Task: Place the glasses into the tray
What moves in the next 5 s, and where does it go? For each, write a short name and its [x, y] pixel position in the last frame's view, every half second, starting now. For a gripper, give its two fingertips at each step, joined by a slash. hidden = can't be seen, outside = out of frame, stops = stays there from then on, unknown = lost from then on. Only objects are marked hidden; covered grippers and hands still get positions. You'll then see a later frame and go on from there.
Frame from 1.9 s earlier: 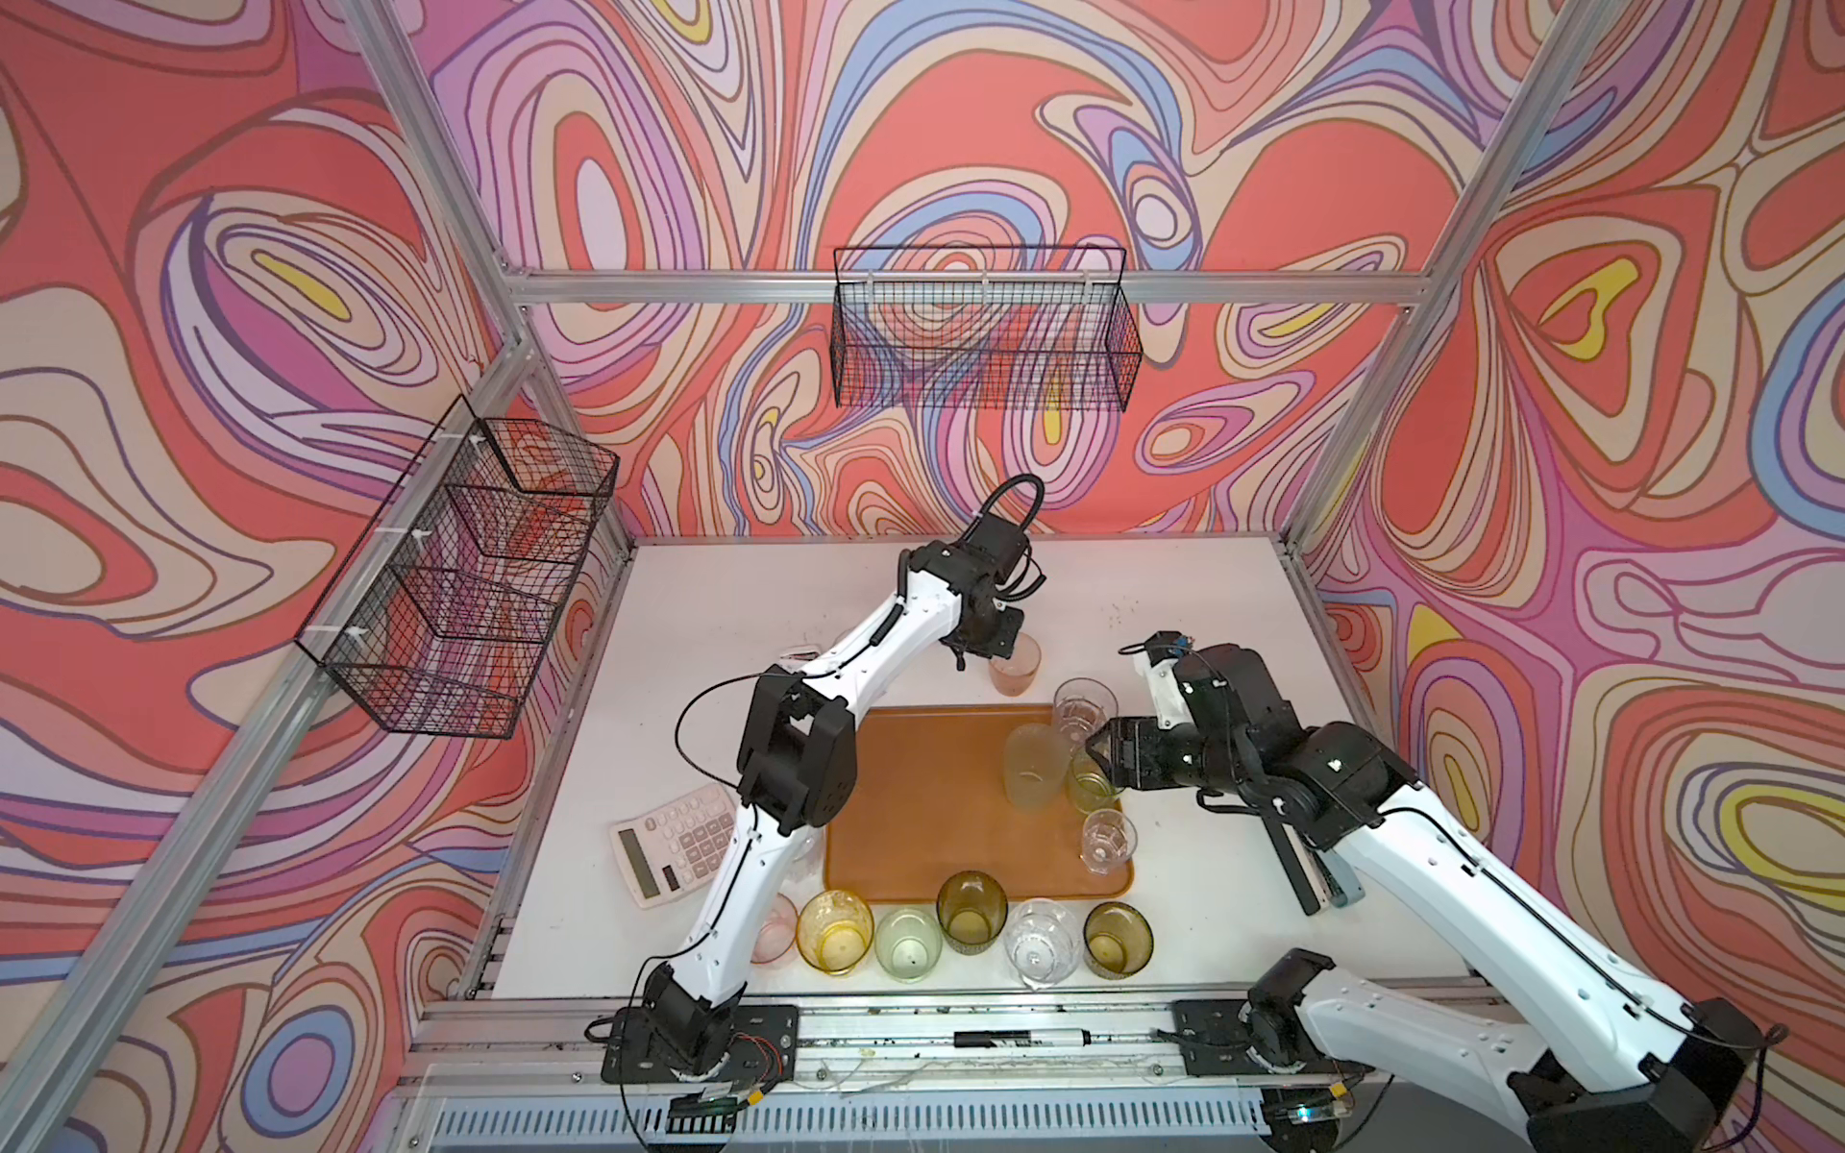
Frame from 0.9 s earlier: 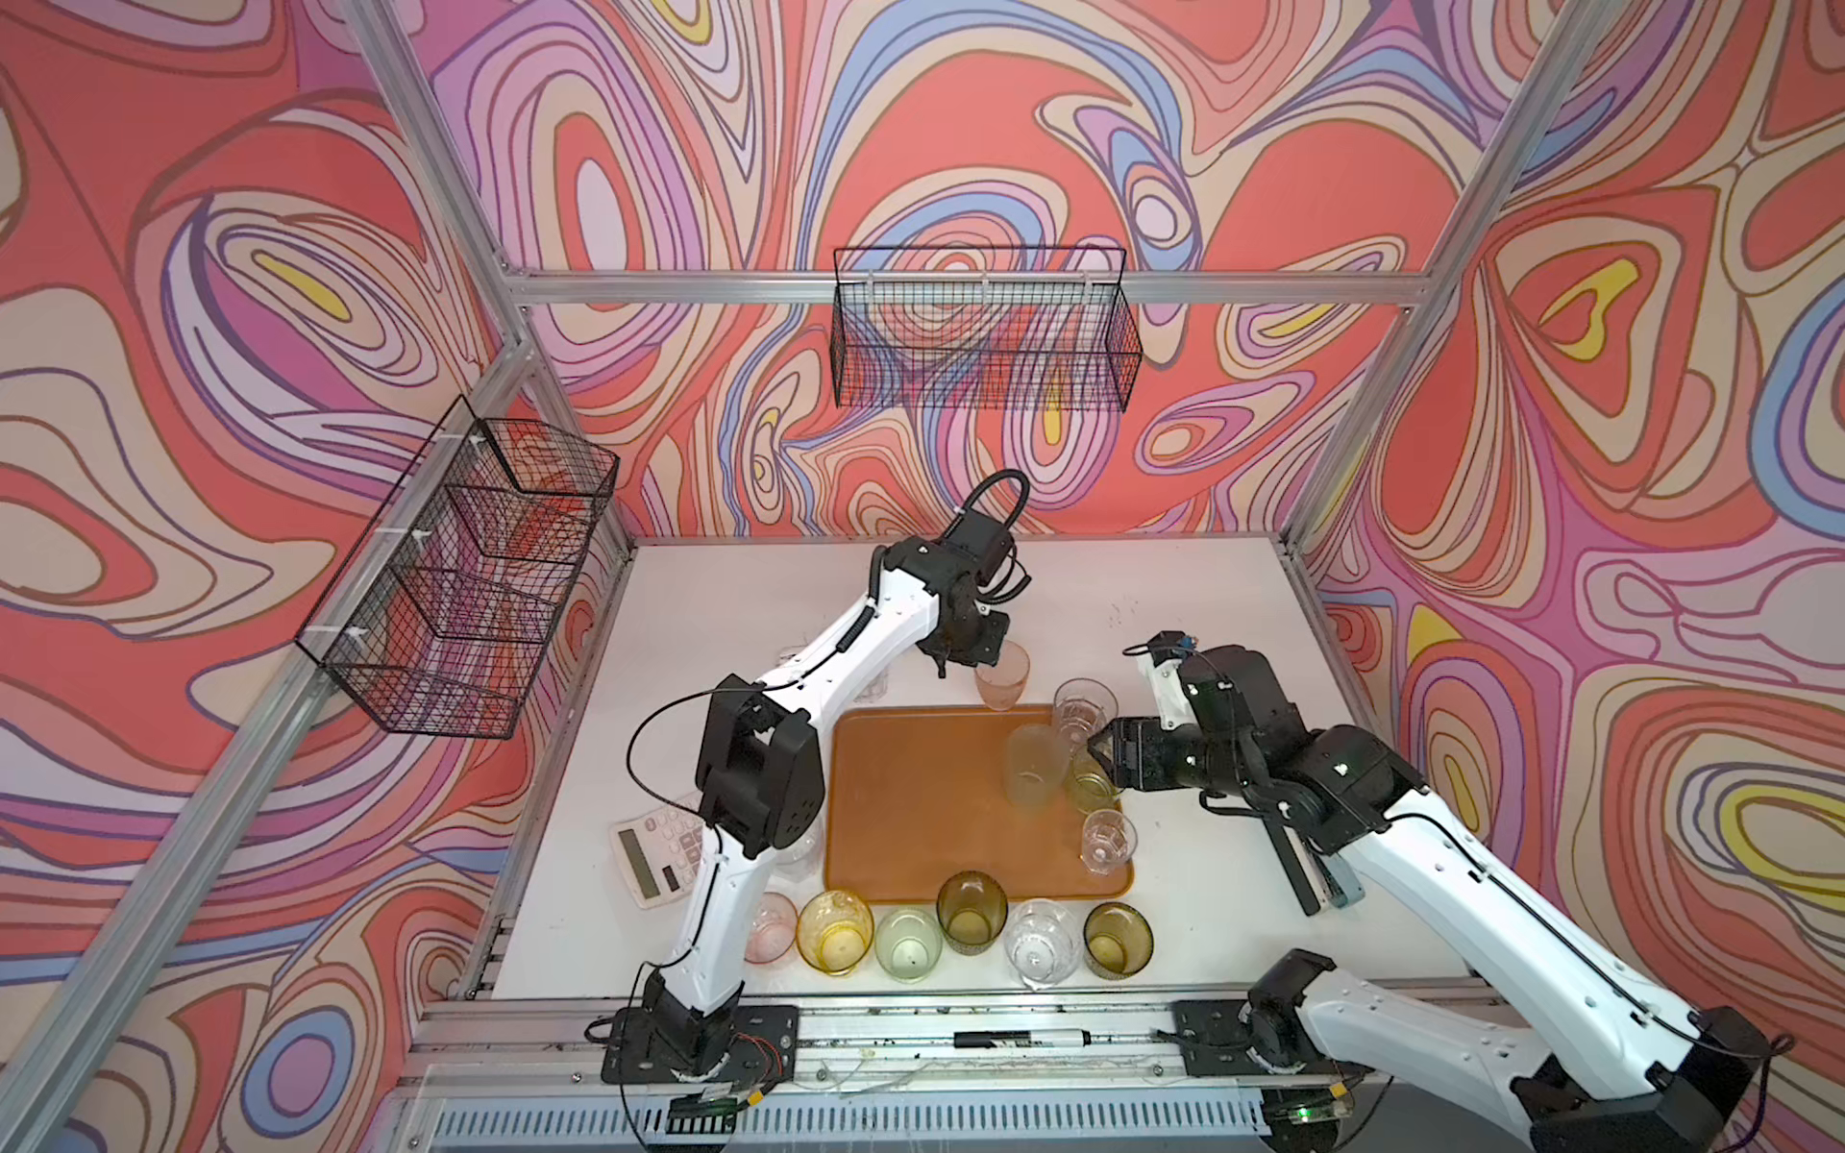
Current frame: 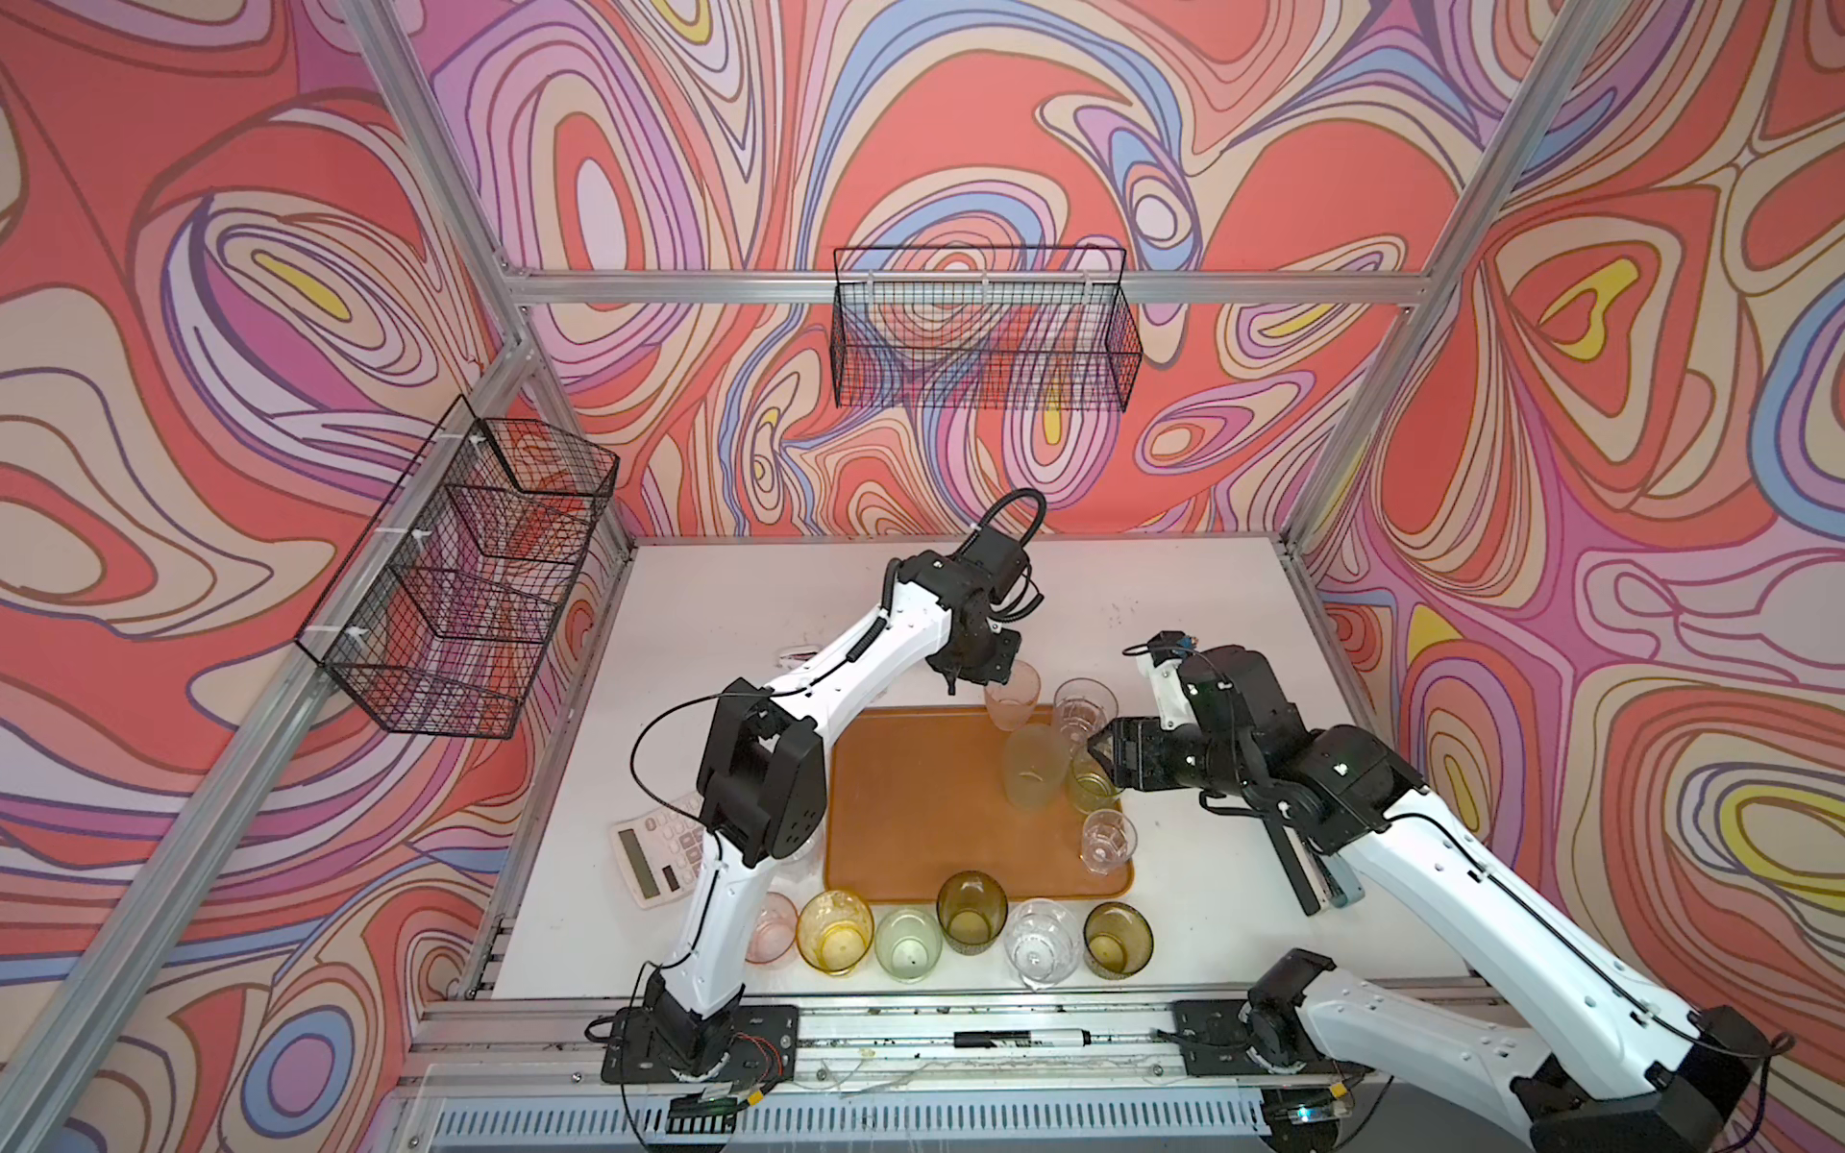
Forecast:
robot's left gripper: [990, 675]/[990, 676] [993, 677]/[994, 678] [995, 685]/[996, 685] [995, 689]/[996, 689] [995, 693]/[996, 693] [997, 695]/[998, 695] [996, 695]/[1004, 697] [996, 690]/[1012, 694] [982, 650]/[1007, 657] [962, 639]/[995, 651] [909, 647]/[948, 661]
robot's right gripper: [1090, 745]/[1139, 742] [1090, 746]/[1139, 744] [1090, 747]/[1139, 745] [1090, 748]/[1139, 745] [1090, 748]/[1139, 746] [1090, 749]/[1139, 747] [1090, 749]/[1140, 747] [1092, 753]/[1141, 751] [1115, 775]/[1167, 773] [1134, 797]/[1188, 799] [1145, 828]/[1201, 834]

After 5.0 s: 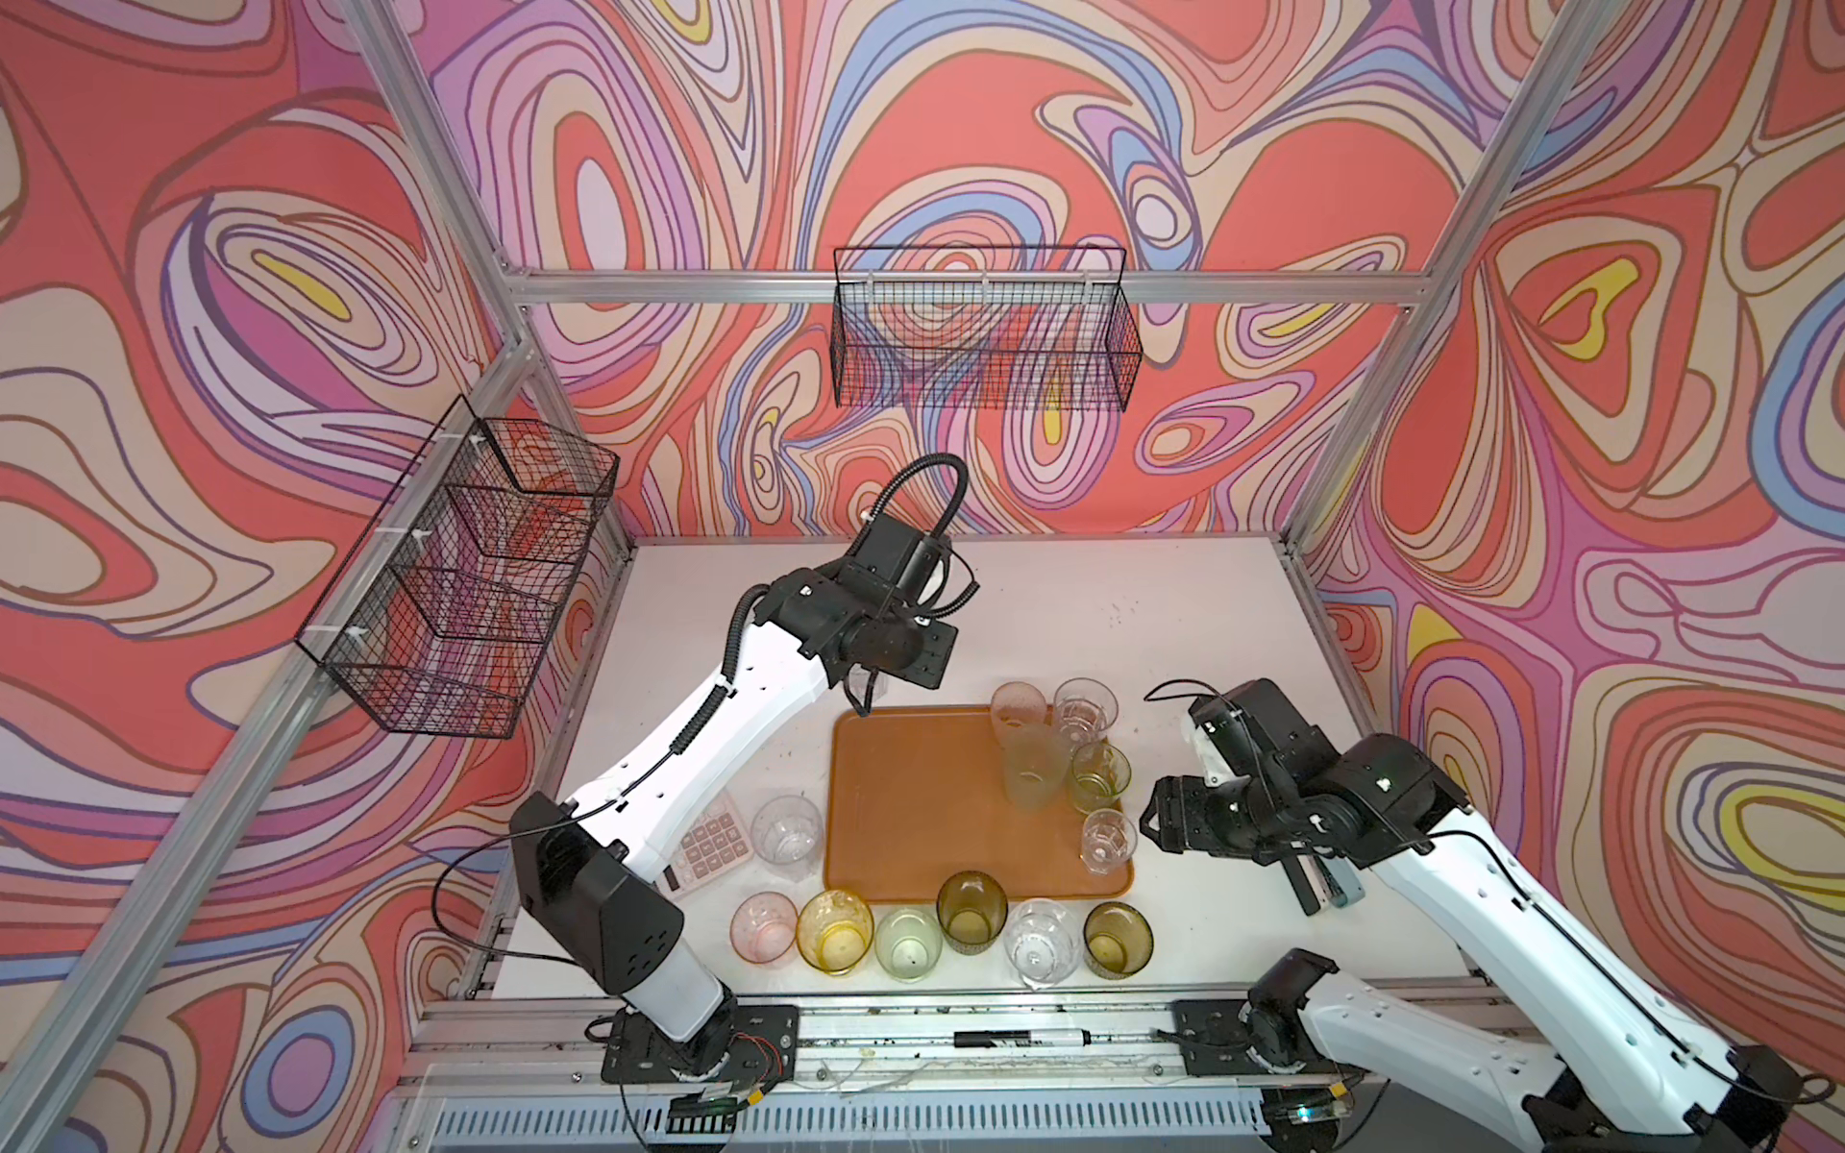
dark amber glass: [1116, 940] [1116, 940] [1116, 940] [1116, 940] [1116, 939] [1116, 936] [1116, 933] [1118, 926] [1126, 908] [1117, 856] [1095, 828]
robot's left gripper: [911, 645]/[950, 659] [892, 678]/[933, 695] [879, 665]/[921, 679] [876, 664]/[919, 677] [876, 664]/[918, 677] [878, 664]/[916, 676] [878, 665]/[916, 677] [875, 664]/[913, 675] [876, 664]/[914, 675] [876, 664]/[917, 677] [871, 663]/[930, 681]
robot's right gripper: [1144, 825]/[1200, 831] [1166, 855]/[1220, 863] [1167, 888]/[1216, 896] [1148, 910]/[1194, 916] [1139, 923]/[1173, 924] [1135, 920]/[1154, 921] [1139, 922]/[1142, 922] [1147, 924]/[1147, 924] [1162, 907]/[1162, 907] [1155, 855]/[1155, 855] [1129, 823]/[1129, 823]

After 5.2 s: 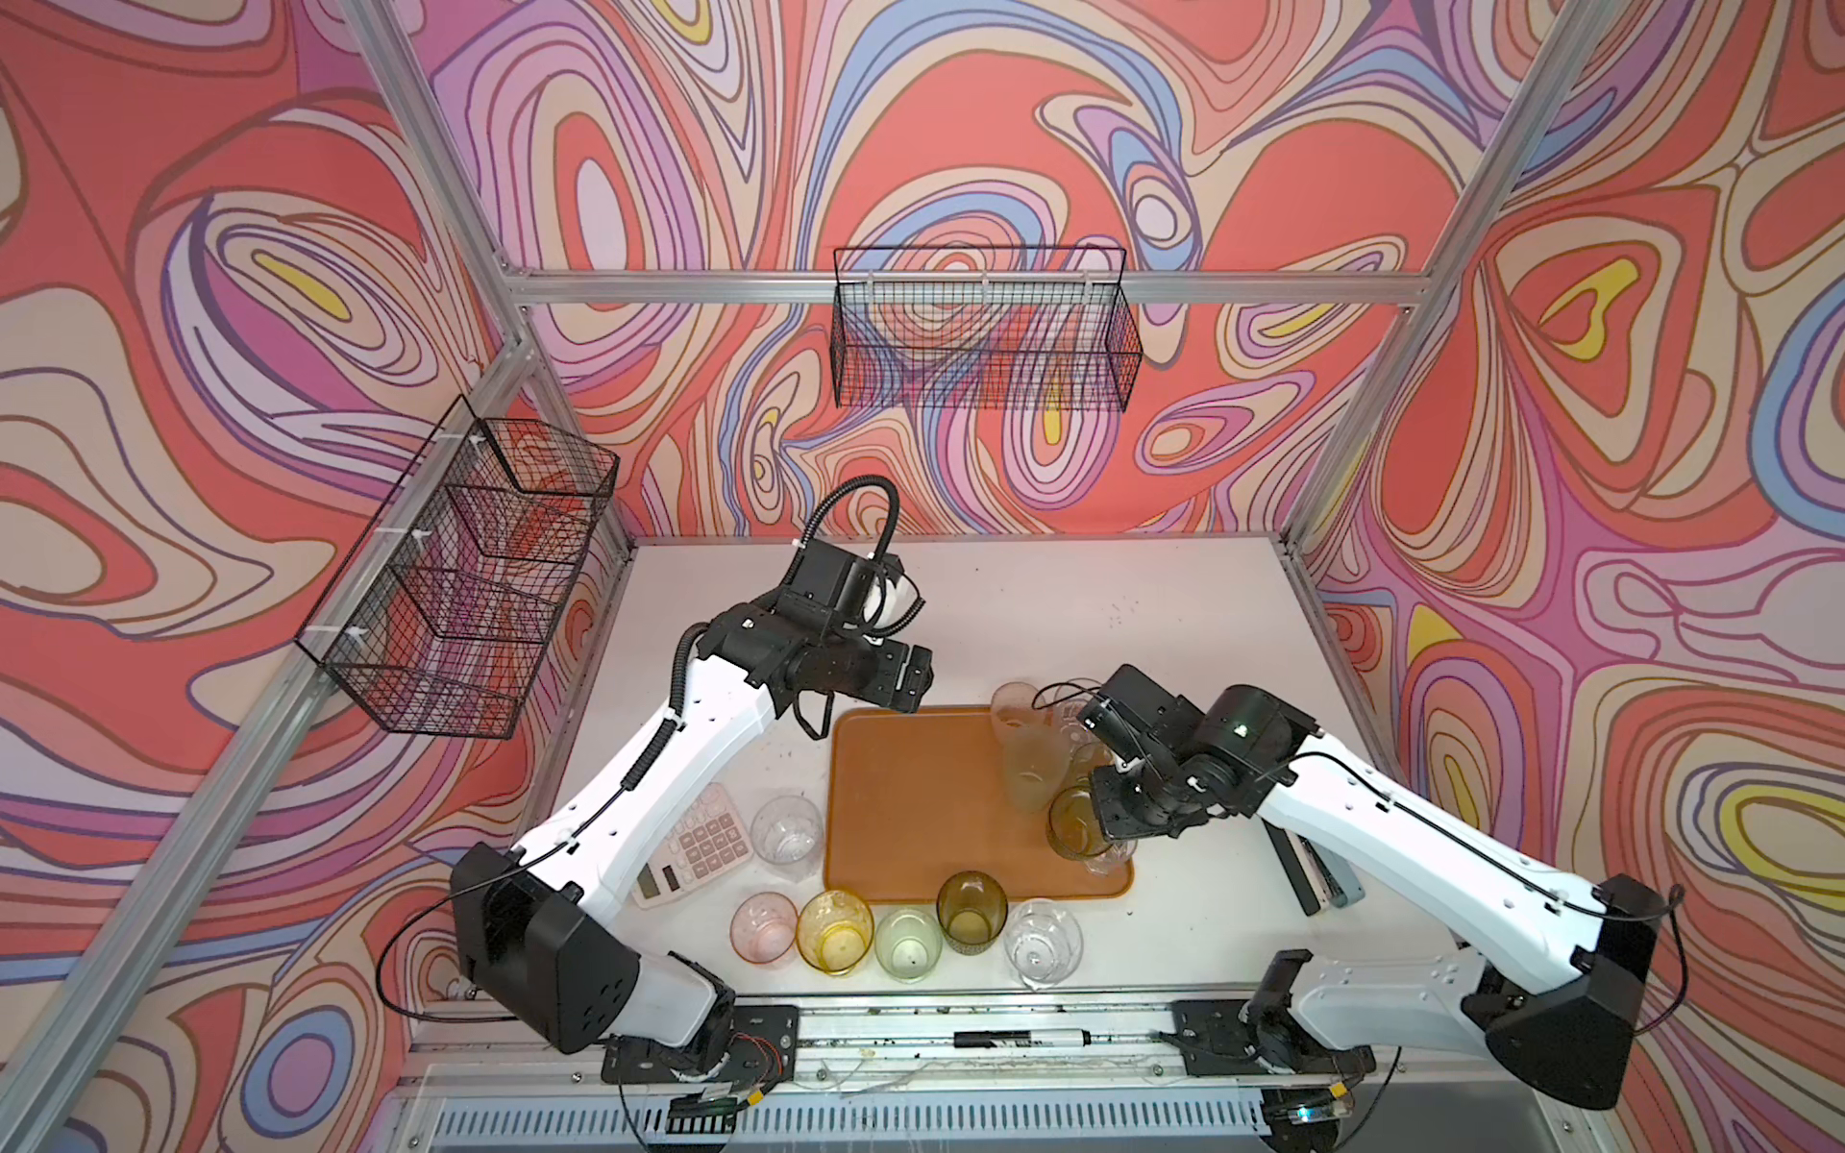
dark amber glass: [1081, 824] [1046, 816] [1046, 830] stops
robot's left gripper: [866, 661]/[930, 680] [852, 654]/[922, 672] [848, 652]/[919, 669] [848, 651]/[919, 669] [848, 651]/[919, 669] [849, 652]/[917, 669] [849, 654]/[910, 668] [839, 634]/[895, 642] [816, 632]/[860, 633] [813, 636]/[847, 635] [817, 643]/[842, 642]
robot's right gripper: [1114, 817]/[1114, 817] [1079, 808]/[1079, 808] [1074, 828]/[1074, 828] [1072, 834]/[1072, 834] [1070, 836]/[1070, 836] [1068, 836]/[1074, 835] [1057, 822]/[1079, 817] [1044, 791]/[1076, 783] [1044, 762]/[1079, 752] [1053, 750]/[1093, 737] [1054, 754]/[1094, 741]

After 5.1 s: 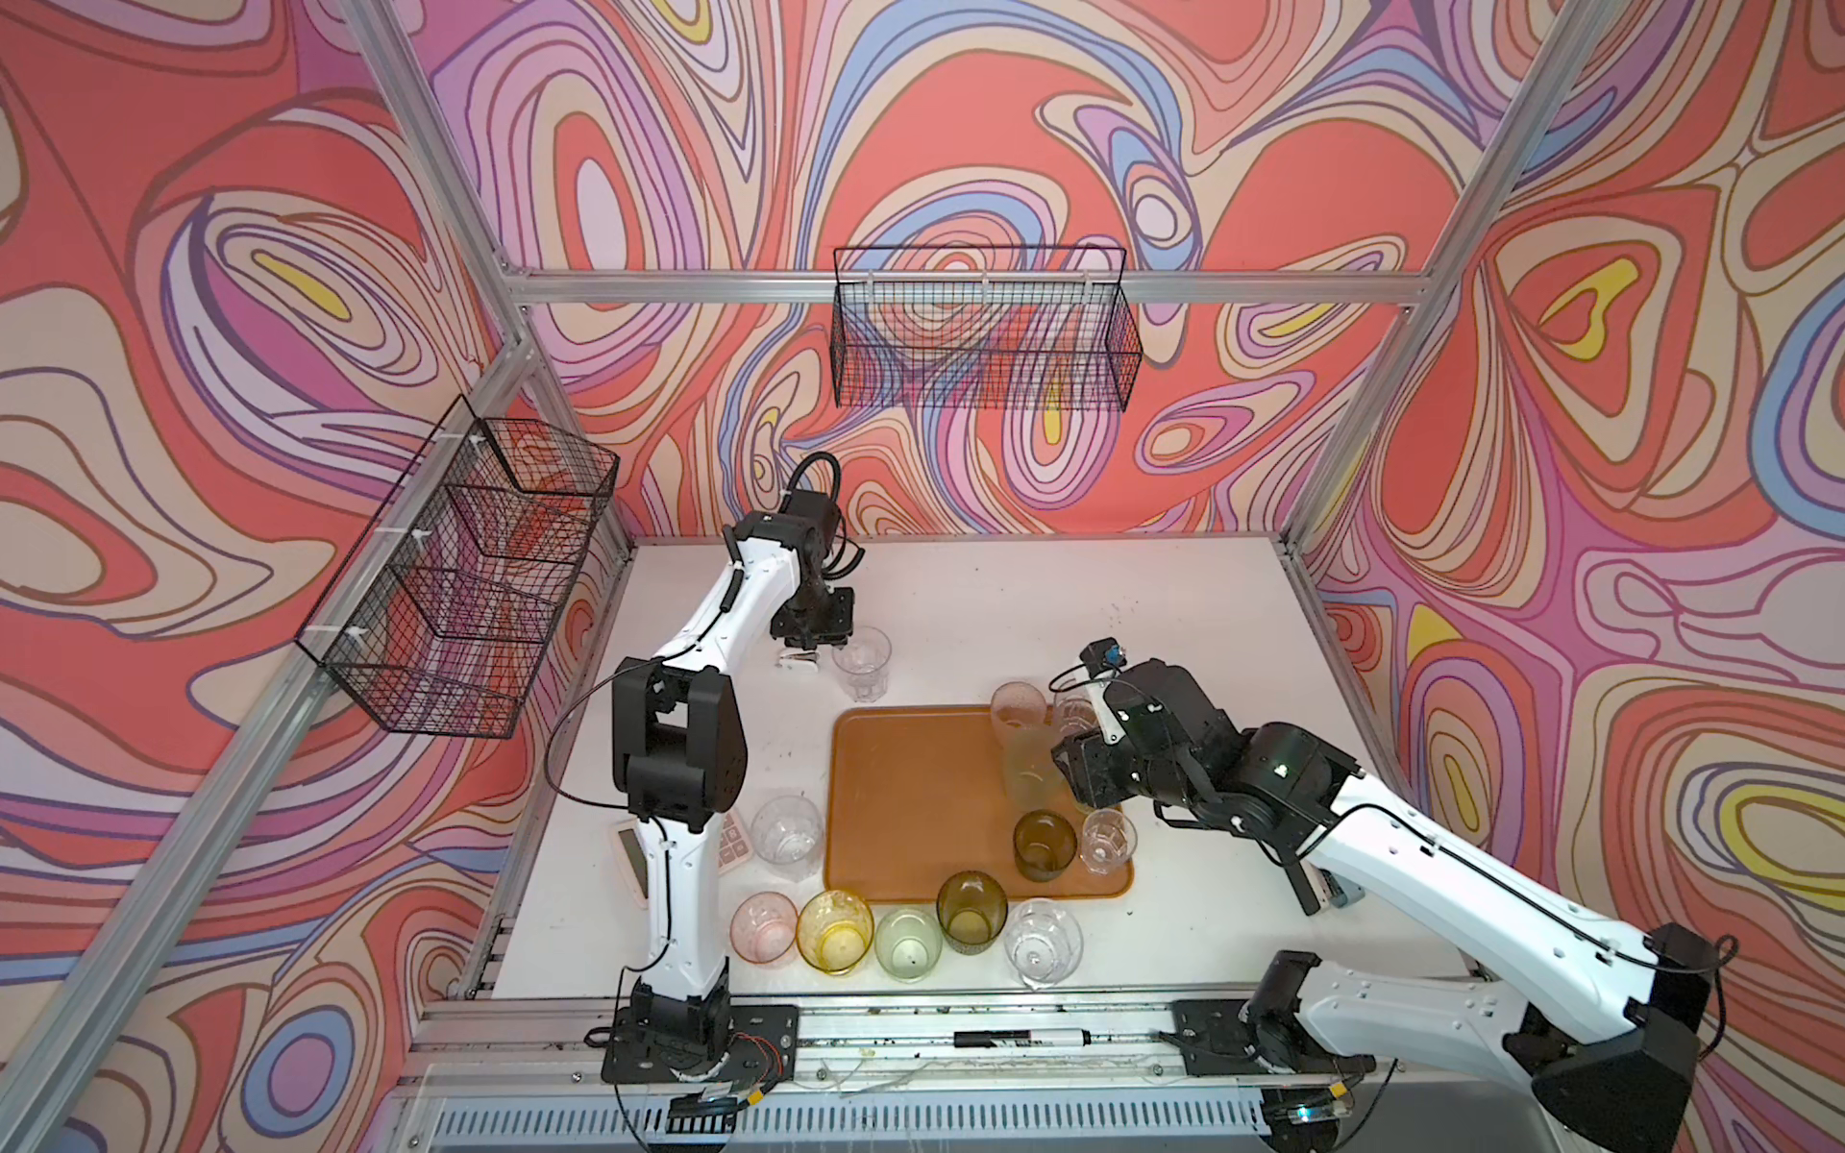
clear faceted glass: [862, 663] [862, 663] [862, 663] [862, 663] [864, 658] [876, 663] [901, 678] [928, 696] [942, 710] [950, 717] [956, 715]
robot's left gripper: [818, 646]/[843, 644] [826, 651]/[843, 650] [832, 654]/[839, 654] [835, 654]/[838, 654] [835, 651]/[837, 650] [844, 647]/[847, 647] [874, 667]/[875, 667] [900, 681]/[902, 681] [916, 693]/[918, 694] [923, 701]/[925, 701] [931, 699]/[933, 699]

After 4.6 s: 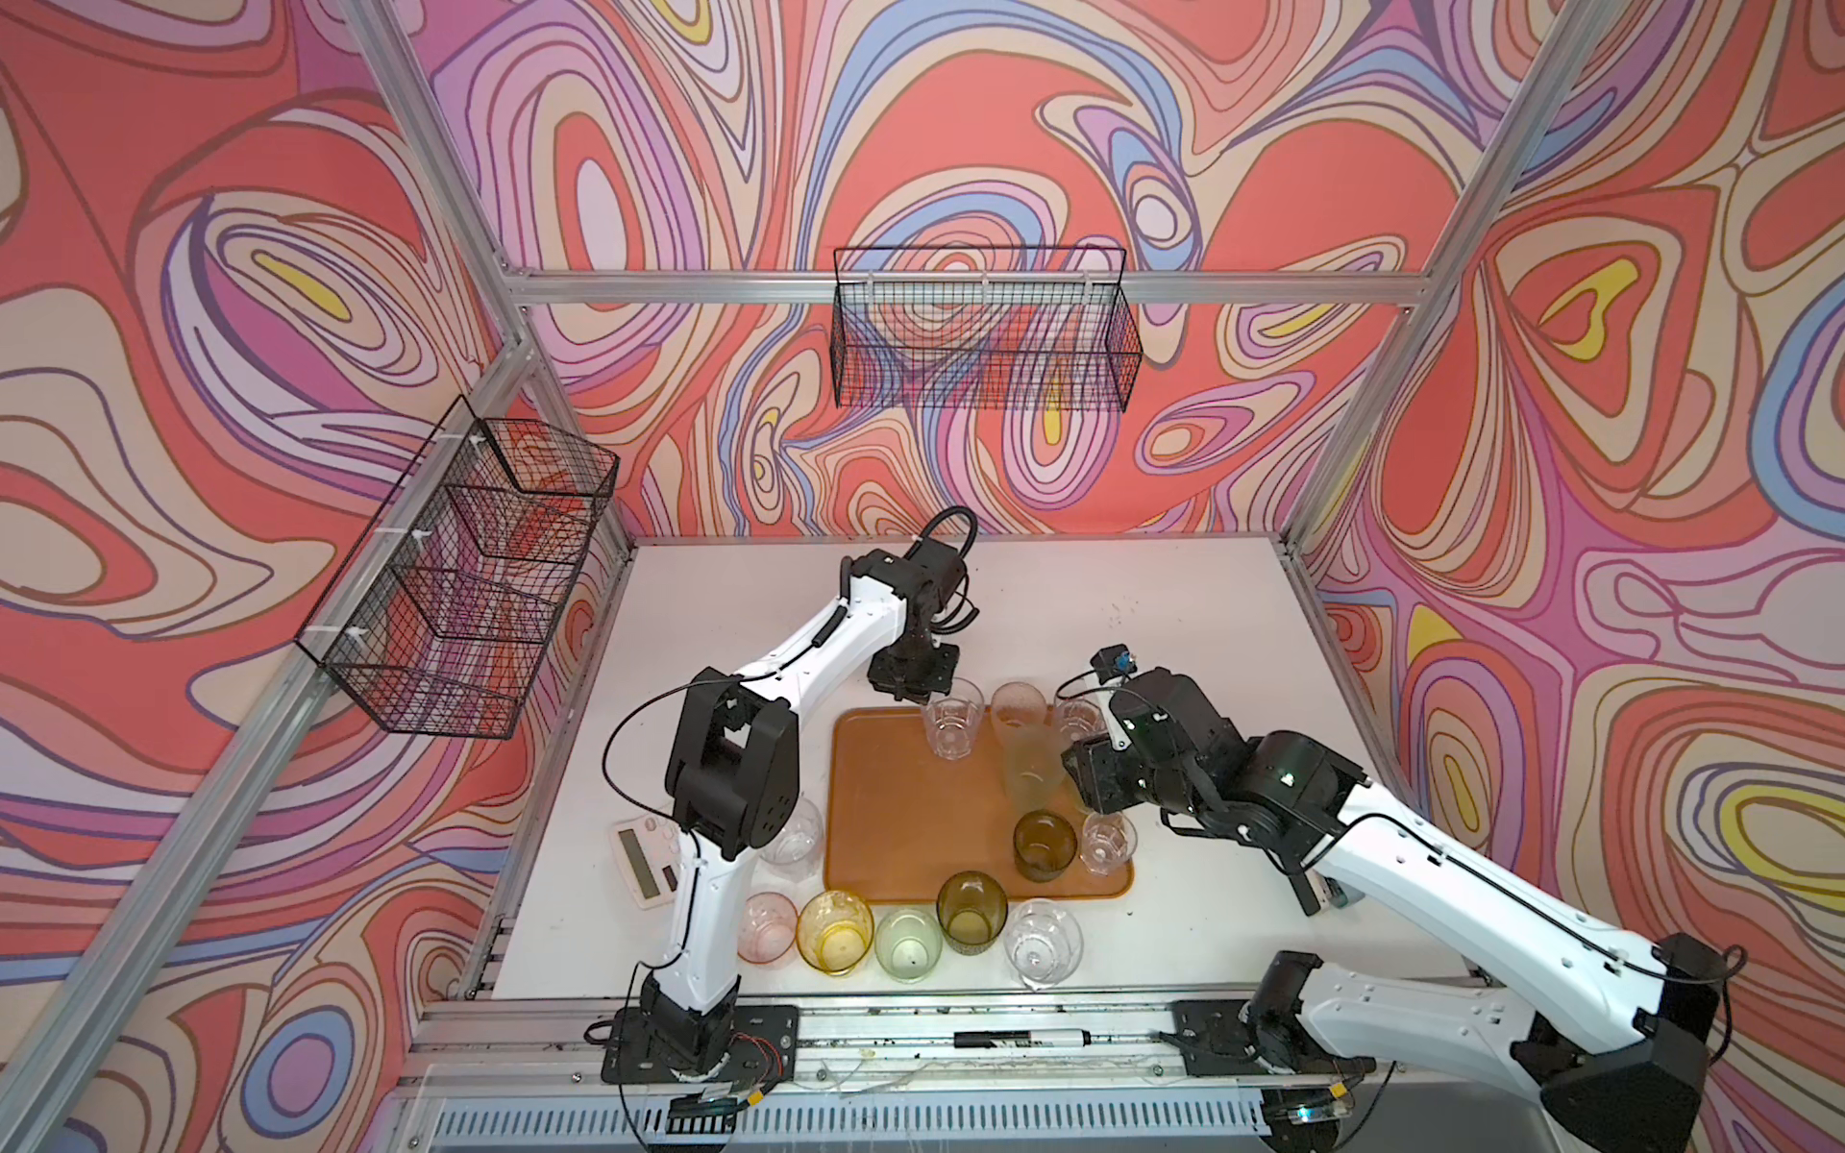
robot's left gripper: [925, 700]/[927, 701] [931, 699]/[933, 699] [928, 697]/[943, 700] [925, 678]/[947, 682] [898, 670]/[922, 675] [822, 698]/[852, 699] [776, 756]/[806, 751] [747, 799]/[777, 790] [747, 843]/[774, 830] [746, 849]/[768, 838] [753, 851]/[763, 846]

